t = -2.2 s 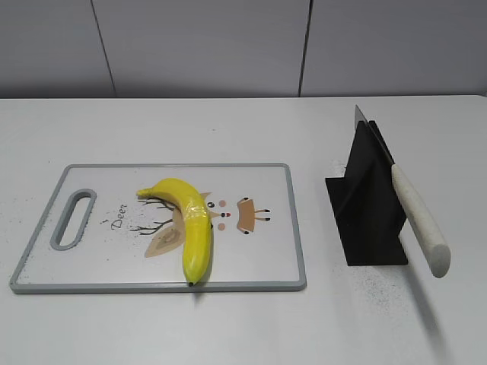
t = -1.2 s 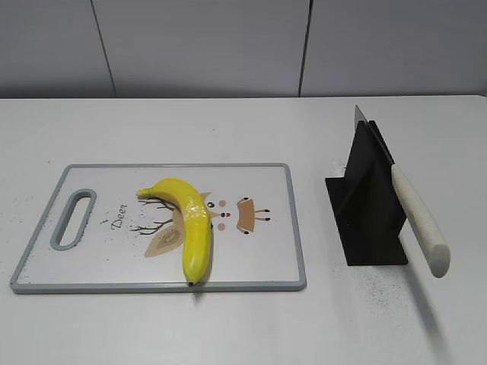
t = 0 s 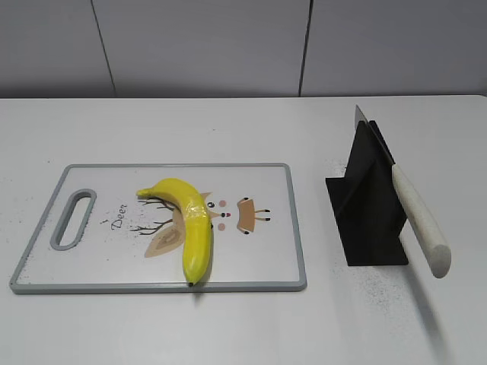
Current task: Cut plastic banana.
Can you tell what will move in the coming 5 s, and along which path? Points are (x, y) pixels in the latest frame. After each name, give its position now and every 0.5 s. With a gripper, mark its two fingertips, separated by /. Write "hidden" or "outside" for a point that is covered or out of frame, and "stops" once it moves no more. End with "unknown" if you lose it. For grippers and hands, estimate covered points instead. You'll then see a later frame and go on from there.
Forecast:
knife with white handle: (398, 185) (398, 185) (398, 185) (398, 185) (399, 184) (420, 159) (421, 117) (369, 111) (302, 118) (261, 132) (228, 144)
robot's left gripper: outside outside outside outside outside outside outside outside outside (56, 81)/(61, 134) (130, 121)/(122, 166)
robot's right gripper: outside outside (426, 201)/(485, 202) (388, 238)/(436, 238) (402, 244)/(417, 244) (420, 203)/(437, 205) (449, 172)/(466, 173) (415, 104)/(426, 98) (348, 143)/(354, 135) (321, 160)/(320, 150) (299, 154)/(296, 144)

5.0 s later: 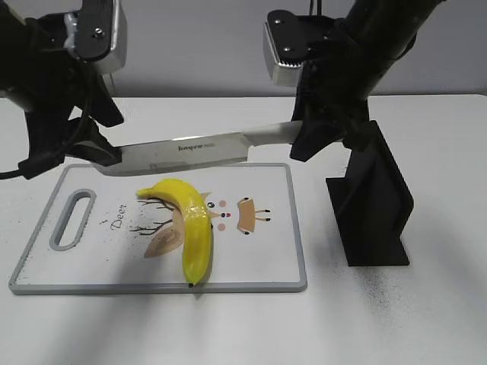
knife with white handle: (225, 144) (216, 146) (210, 173) (212, 195) (212, 171) (213, 147) (226, 116) (243, 82) (305, 70) (378, 72) (405, 118)
robot's left gripper: (131, 122)/(124, 166) (138, 151)/(137, 155) (150, 193)/(150, 193) (149, 231)/(149, 231) (140, 185)/(140, 186) (135, 165)/(135, 175) (132, 118)/(144, 167) (36, 104)/(75, 123) outside outside outside
robot's right gripper: (297, 156)/(294, 146) (284, 149)/(282, 139) (279, 195)/(277, 186) (280, 213)/(279, 205) (279, 163)/(277, 154) (281, 152)/(279, 142) (282, 144)/(280, 135) (293, 109)/(296, 101) (333, 86)/(346, 83) (384, 103)/(399, 104) (428, 147)/(445, 148)

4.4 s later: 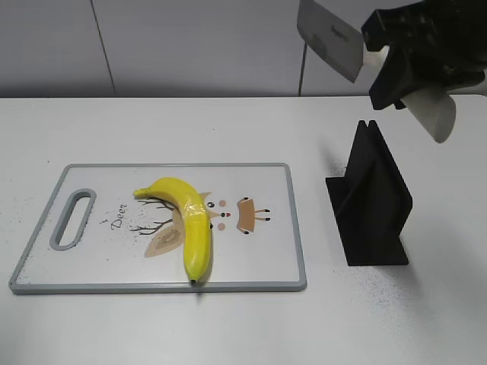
knife with white handle: (374, 67) (402, 112) (422, 145) (421, 138) (417, 149) (405, 167) (398, 177) stops
robot's right gripper: (379, 98)/(394, 98) (424, 140)/(440, 141) (430, 183)/(447, 184) (428, 173)/(444, 175) (424, 172)/(440, 173) (405, 206)/(420, 206) (384, 209)/(433, 208) (410, 199)/(473, 190) outside outside outside

